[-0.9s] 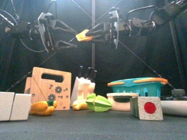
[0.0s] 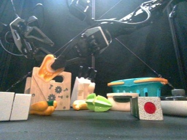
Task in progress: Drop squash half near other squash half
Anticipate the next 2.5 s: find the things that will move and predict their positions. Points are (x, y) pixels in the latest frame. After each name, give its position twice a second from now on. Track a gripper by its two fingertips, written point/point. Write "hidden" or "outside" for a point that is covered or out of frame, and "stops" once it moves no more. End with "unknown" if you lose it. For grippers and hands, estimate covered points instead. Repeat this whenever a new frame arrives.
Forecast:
orange squash half with pale seeds: (49, 69) (40, 85) (41, 91) (42, 92) (49, 96) (55, 101)
orange squash half with green stem: (42, 108) (42, 108) (43, 108) (43, 108) (45, 107) (47, 106)
left gripper: (54, 44)/(53, 59) (52, 47)/(53, 59) (51, 48)/(52, 60) (51, 49)/(52, 61) (50, 50)/(52, 62) (50, 51)/(52, 63)
right gripper: (52, 67)/(54, 62) (42, 83)/(44, 77) (42, 89)/(42, 81) (44, 90)/(44, 83) (50, 94)/(49, 87) (56, 98)/(54, 92)

